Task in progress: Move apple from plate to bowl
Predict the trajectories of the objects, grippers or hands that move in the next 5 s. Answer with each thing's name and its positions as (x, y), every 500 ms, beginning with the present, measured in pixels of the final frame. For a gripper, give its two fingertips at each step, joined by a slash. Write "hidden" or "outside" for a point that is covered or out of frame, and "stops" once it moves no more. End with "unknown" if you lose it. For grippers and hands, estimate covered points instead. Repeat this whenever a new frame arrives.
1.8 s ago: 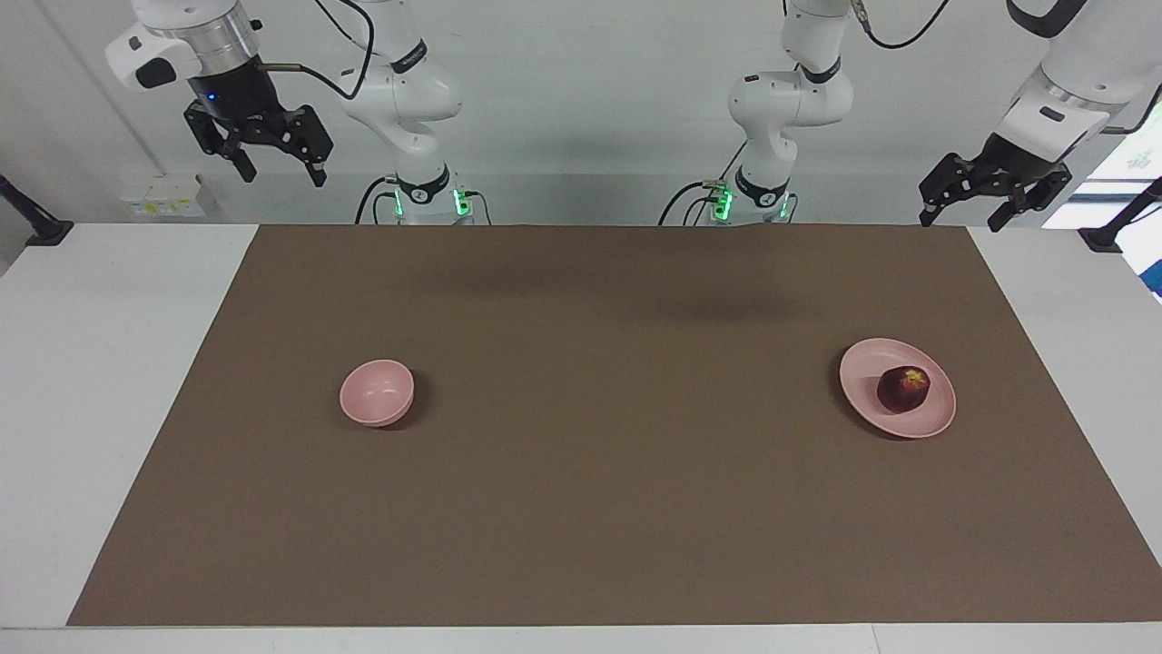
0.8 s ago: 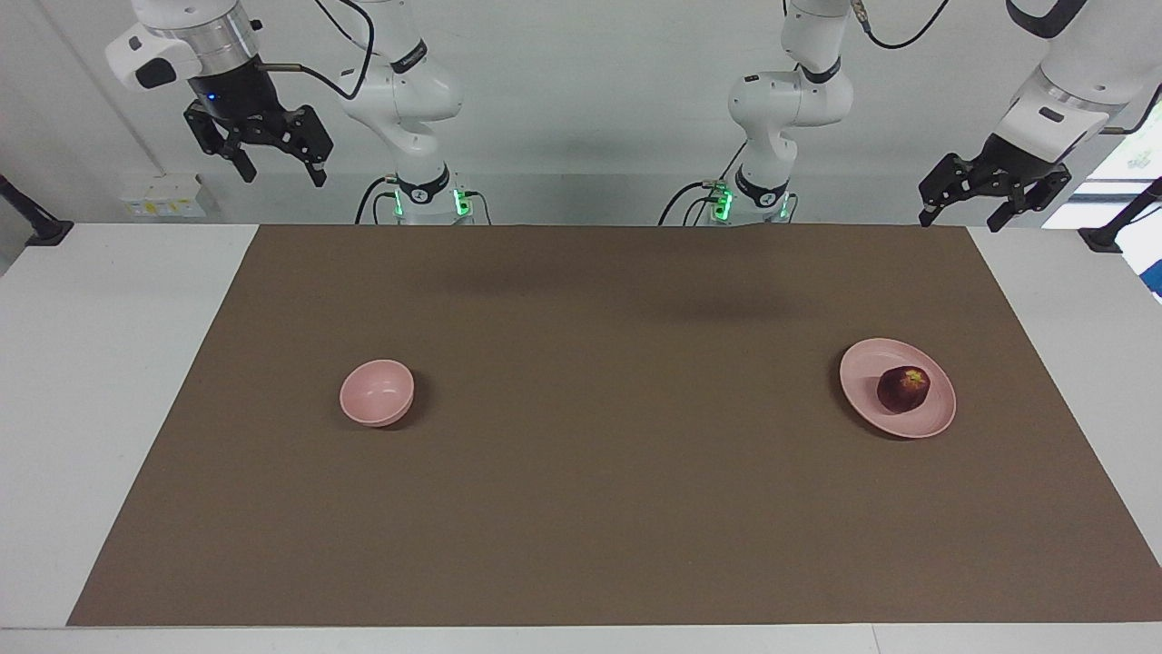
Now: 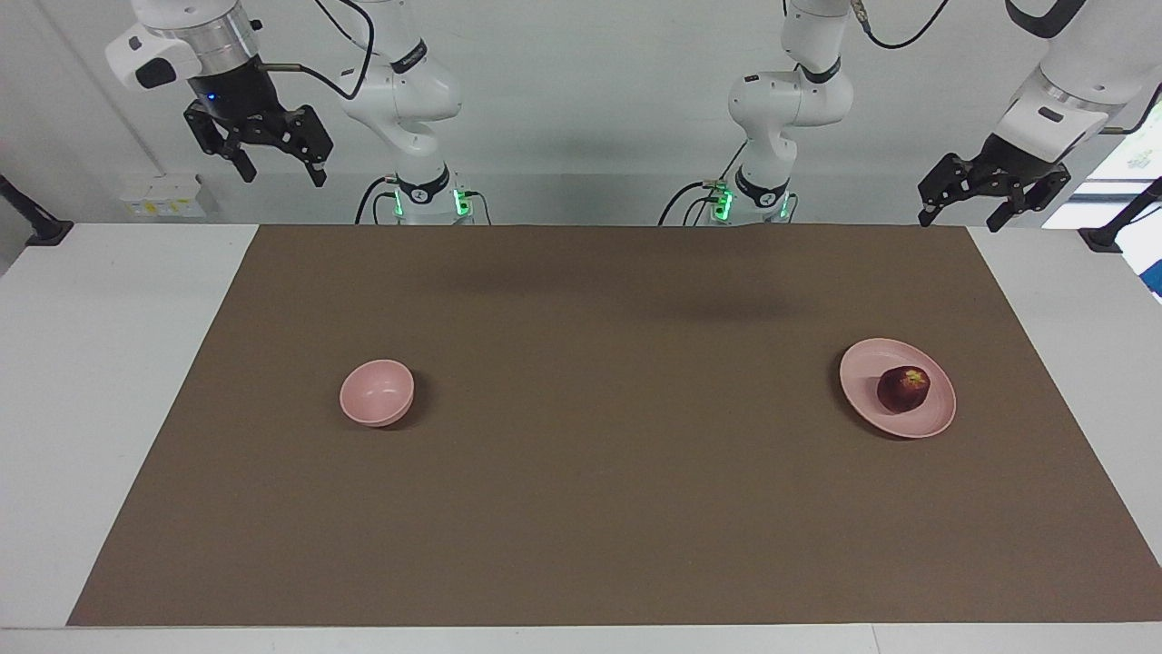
dark red apple: (902, 389) (902, 389) (902, 389) (902, 389) (902, 389) (902, 389) (901, 389) (901, 368) (863, 343) (789, 325) (734, 313)
robot's left gripper: (927, 222)/(990, 226) (924, 228)/(989, 233) (911, 289)/(973, 295) (914, 332)/(972, 340) (892, 368)/(945, 375) (886, 381)/(939, 388) (887, 388)/(924, 392) (891, 379)/(929, 383) (858, 332)/(894, 340) (776, 321)/(809, 329) (719, 303)/(748, 314)

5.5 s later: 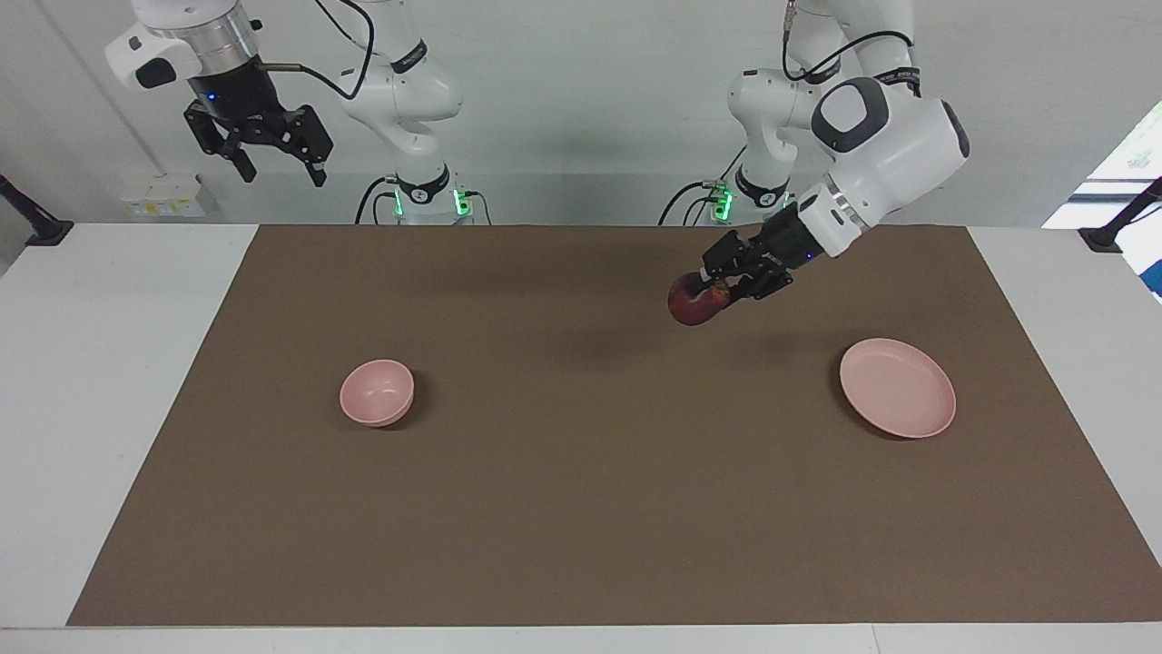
dark red apple: (695, 300) (672, 292) (662, 290) (654, 287) stops
robot's left gripper: (694, 292)/(719, 305) (668, 282)/(692, 297) (659, 279)/(683, 295) (654, 277)/(678, 293) (642, 274)/(667, 290) (643, 276)/(668, 291) (641, 276)/(666, 292) (640, 276)/(665, 292) (637, 275)/(662, 290) (637, 276)/(662, 291) (640, 271)/(677, 293)
robot's right gripper: (253, 177)/(319, 181) (252, 174)/(318, 178) (331, 234)/(389, 237) (450, 297)/(492, 313) (559, 304)/(577, 337) (610, 276)/(620, 320) (620, 267)/(632, 312) (633, 261)/(646, 304) (639, 265)/(651, 305) stops

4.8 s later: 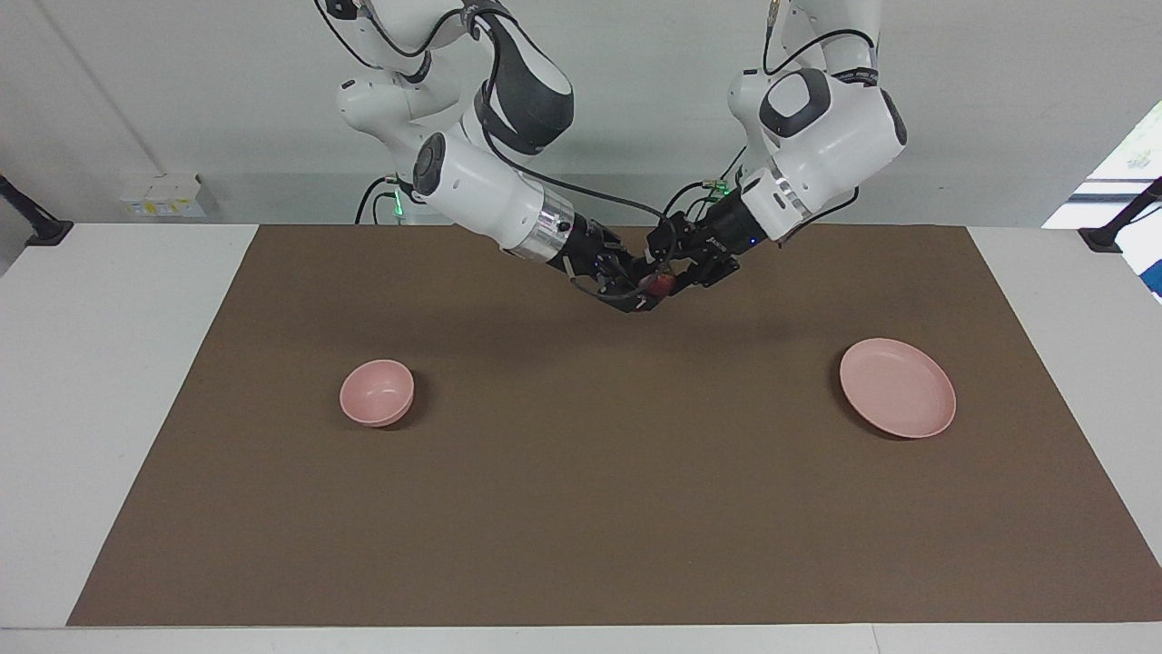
dark red apple: (648, 283) (647, 284) (631, 285) (558, 291) (442, 323) (367, 359) (359, 382) (373, 389) stops
robot's left gripper: (637, 274)/(665, 291) (645, 275)/(685, 297) (700, 302)/(748, 317) (778, 313)/(834, 320) (831, 281)/(891, 288) (869, 254)/(935, 259) (906, 246)/(973, 250) (913, 243)/(980, 248) (904, 236)/(969, 241) (890, 227)/(956, 235) (888, 227)/(955, 234)
robot's right gripper: (640, 270)/(653, 303) (641, 270)/(654, 302) (628, 272)/(643, 303) (553, 278)/(580, 303) (434, 318)/(469, 334) (337, 352)/(375, 359) (345, 378)/(383, 384) (362, 382)/(400, 387) (363, 388)/(401, 394) stops

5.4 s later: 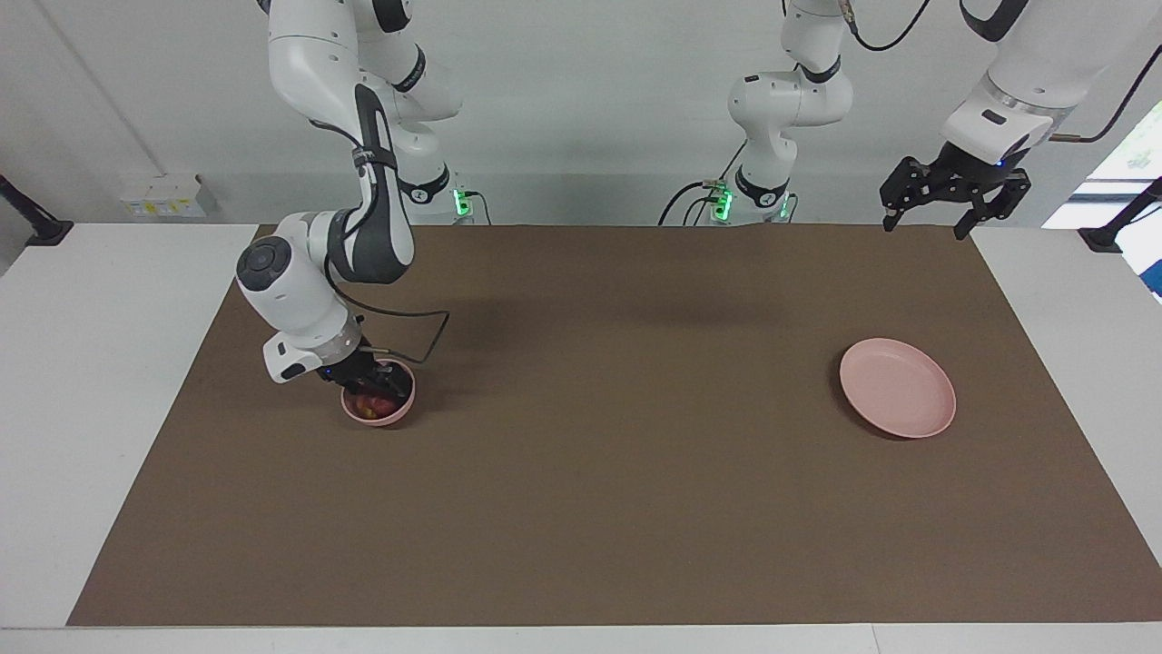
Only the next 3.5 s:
robot's right gripper: (357, 391)/(403, 399) (323, 367)/(376, 374) (287, 285)/(346, 292) (258, 231)/(323, 233) (260, 223)/(325, 225) (251, 216)/(317, 218) stops

